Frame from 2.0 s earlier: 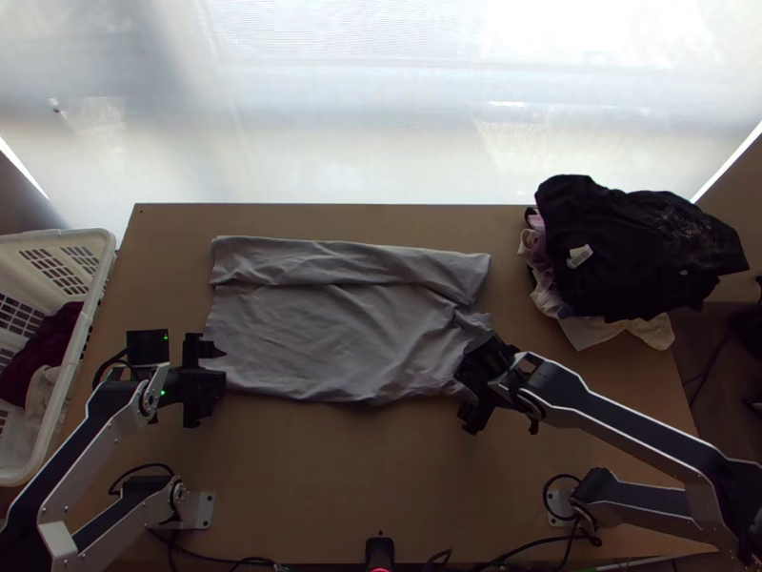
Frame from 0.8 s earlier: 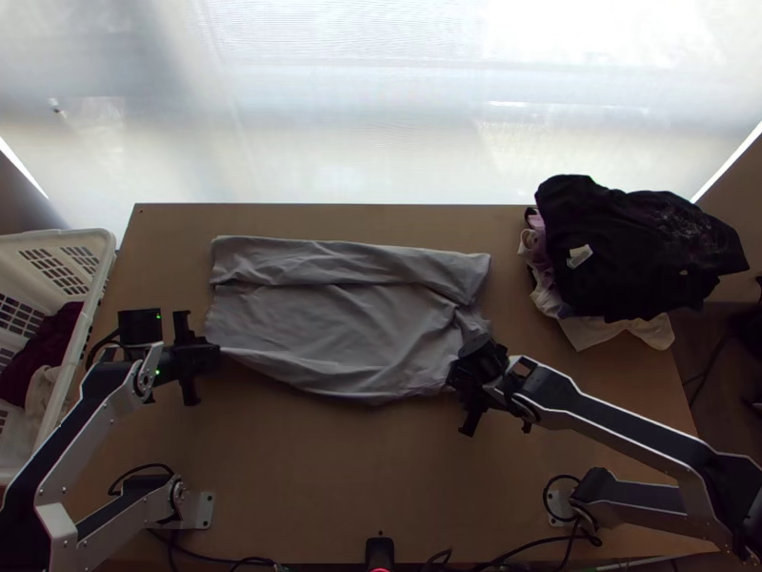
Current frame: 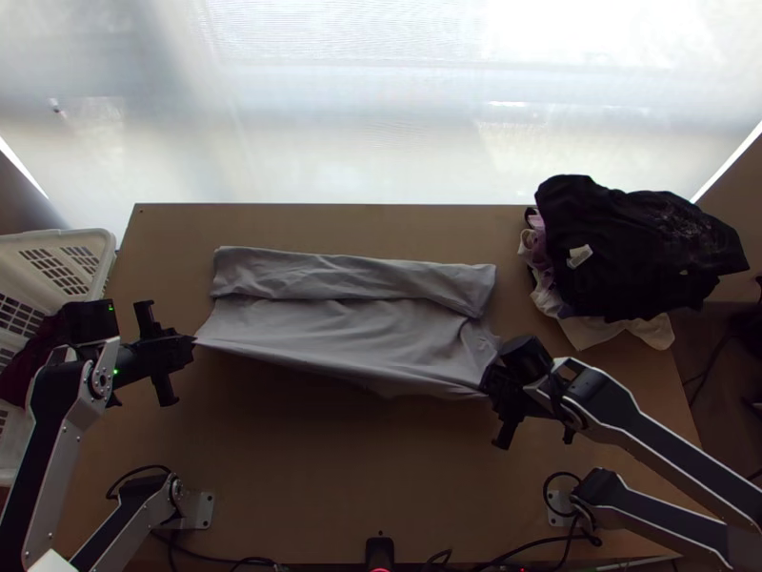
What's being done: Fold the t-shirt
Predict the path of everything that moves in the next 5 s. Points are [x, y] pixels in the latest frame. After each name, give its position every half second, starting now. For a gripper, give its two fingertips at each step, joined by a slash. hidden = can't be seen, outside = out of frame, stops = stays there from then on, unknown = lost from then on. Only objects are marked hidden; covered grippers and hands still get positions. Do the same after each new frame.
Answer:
grey t-shirt: [352, 317] [348, 300] [350, 299] [347, 298] [342, 298] [338, 297] stops
robot's left gripper: [196, 343]/[196, 343] [199, 294]/[199, 294] [216, 284]/[216, 284] [230, 285]/[230, 285] [235, 269]/[237, 279] [204, 250]/[214, 285] [201, 231]/[214, 268] [187, 243]/[209, 280] [216, 283]/[233, 321] [240, 310]/[247, 347] [241, 305]/[245, 340]
robot's right gripper: [490, 397]/[490, 396] [476, 330]/[477, 330] [477, 306]/[477, 306] [474, 283]/[474, 282] [454, 286]/[459, 280] [465, 289]/[490, 260] [480, 279]/[508, 249] [467, 273]/[495, 241] [407, 266]/[414, 256] [391, 272]/[391, 272] [389, 273]/[389, 273]

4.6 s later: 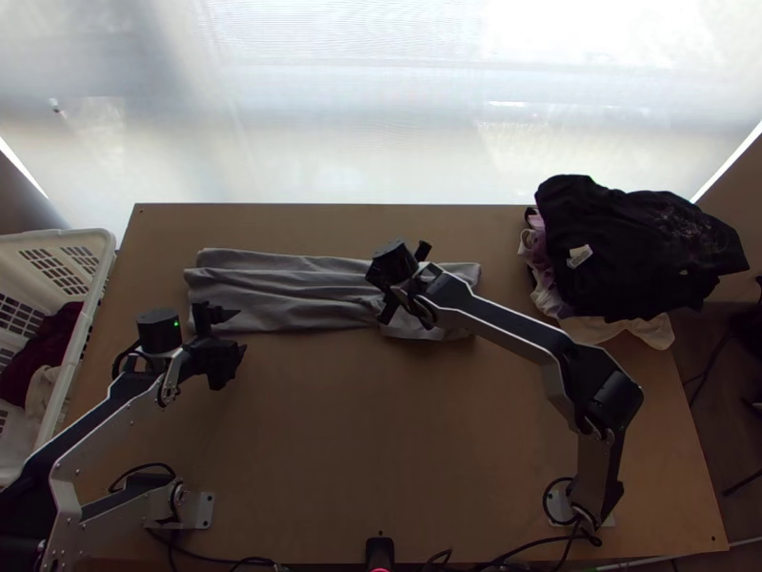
grey t-shirt: [335, 297] [335, 296] [335, 295] [336, 294] [336, 297] [328, 308] [332, 314] [363, 308] [382, 305] [393, 305] [393, 306]
robot's left gripper: [241, 313]/[246, 350] [240, 302]/[244, 336] [241, 291]/[246, 323] [242, 287]/[247, 309] [238, 311]/[238, 313] [221, 322]/[222, 324] [213, 326]/[214, 328] [306, 292]/[306, 293] [396, 300]/[395, 301] [433, 297]/[418, 313] [433, 285]/[407, 314]
robot's right gripper: [390, 272]/[390, 272] [388, 274]/[388, 274] [385, 277]/[385, 277] [386, 278]/[386, 278] [392, 273]/[392, 273] [400, 276]/[400, 276] [423, 266]/[423, 266] [474, 248]/[474, 248] [516, 241]/[516, 241] [532, 243]/[532, 243] [535, 249]/[535, 249]

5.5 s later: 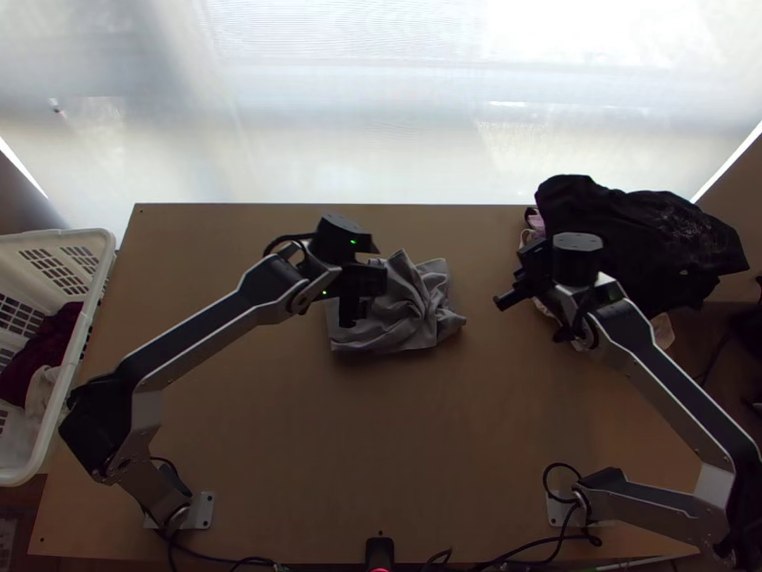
robot's left gripper: [378, 257]/[375, 298] [347, 278]/[347, 278] [350, 315]/[350, 315] [343, 320]/[343, 320] [341, 321]/[341, 321] [343, 323]/[343, 323] [347, 334]/[349, 335] [303, 284]/[330, 291] [246, 265]/[276, 268] [232, 276]/[263, 280] [222, 286]/[253, 291]
robot's right gripper: [515, 257]/[515, 257] [434, 265]/[434, 265] [389, 262]/[389, 262] [354, 276]/[354, 276] [367, 311]/[367, 311] [453, 282]/[453, 282] [484, 286]/[489, 283] [427, 336]/[450, 297] [390, 360]/[396, 320] [366, 357]/[368, 321] [358, 375]/[356, 339]

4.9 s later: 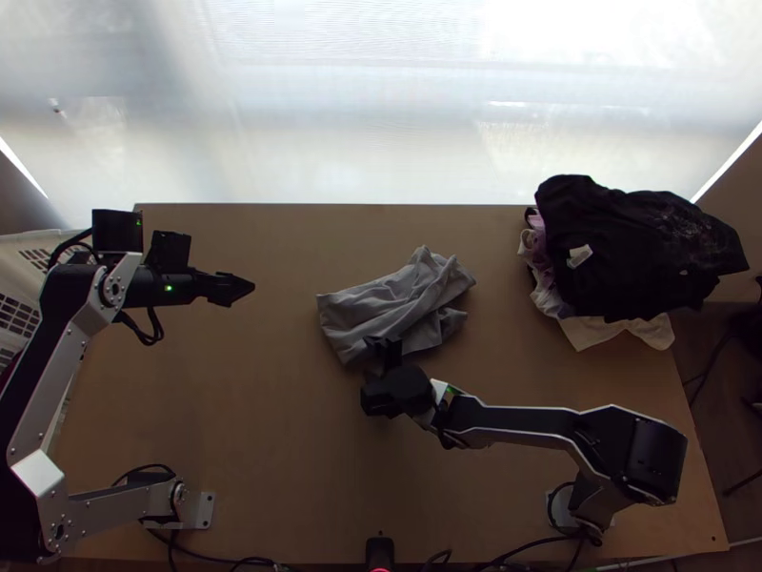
grey t-shirt: [395, 309] [395, 309] [395, 307] [401, 302] [406, 297] [409, 263] [410, 223] [477, 194] [532, 185] [579, 185] [618, 190]
robot's left gripper: [225, 287]/[255, 291] [215, 291]/[246, 296] [206, 295]/[237, 302] [204, 294]/[235, 300] [190, 283]/[223, 289] [188, 279]/[220, 284] [198, 280]/[229, 287] [204, 282]/[236, 289] [210, 284]/[241, 292] [219, 281]/[251, 291] [236, 277]/[268, 289]
robot's right gripper: [359, 372]/[358, 336] [350, 376]/[346, 341] [352, 355]/[346, 323] [362, 337]/[359, 309] [365, 318]/[365, 316] [365, 242]/[366, 240] [409, 177]/[411, 175] [498, 136]/[500, 134] [570, 122]/[573, 121] [643, 123]/[647, 123] [706, 139]/[710, 138]

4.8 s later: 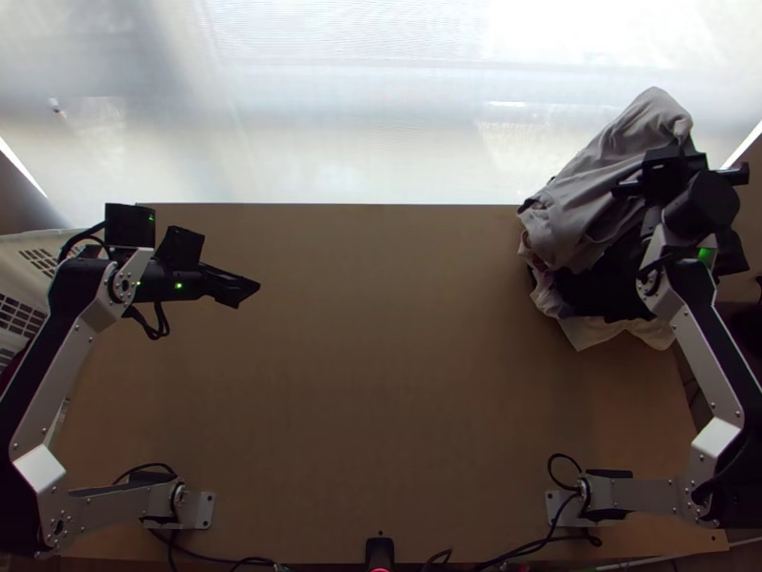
grey t-shirt: [605, 186] [638, 197] [664, 226] [663, 228] [662, 229] [662, 229] [662, 230] [646, 235] [644, 238] [650, 239] [651, 238]
robot's left gripper: [230, 279]/[262, 290] [242, 277]/[273, 289] [250, 279]/[281, 293] [249, 280]/[281, 294] [246, 280]/[277, 295] [235, 295]/[267, 310] [216, 307]/[251, 321] [208, 317]/[243, 331] [205, 316]/[240, 330] [202, 307]/[237, 320] [189, 280]/[231, 300]
robot's right gripper: [683, 129]/[687, 129] [731, 162]/[735, 162] [743, 222]/[748, 222] [711, 239]/outside [754, 211]/outside [709, 168]/[713, 169] [645, 200]/[645, 200] [603, 229]/[604, 229] [579, 233]/[618, 238] [610, 189]/[659, 192] [652, 201]/[722, 203]

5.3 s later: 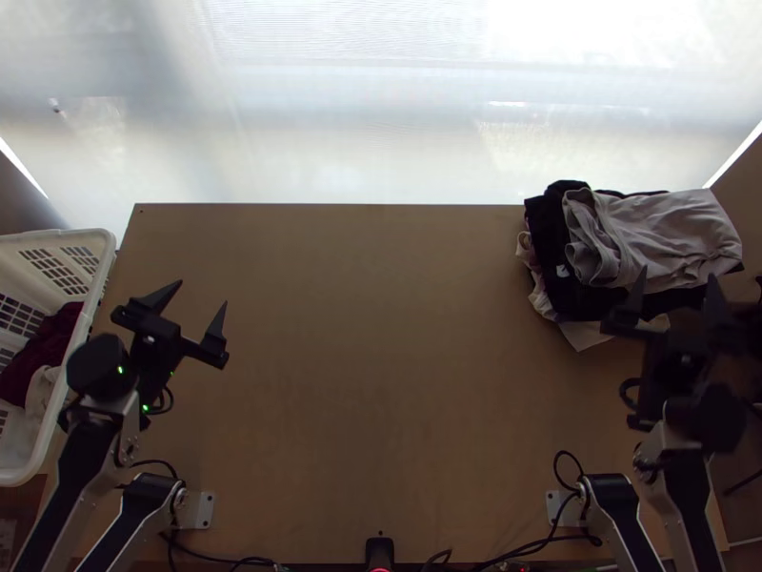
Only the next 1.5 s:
robot's left gripper: [188, 284]/[233, 307] [214, 331]/[254, 356] [230, 360]/[263, 391] [221, 361]/[255, 391]
robot's right gripper: [636, 266]/[706, 274] [577, 333]/[636, 328] [560, 356]/[611, 344] [557, 358]/[607, 345]

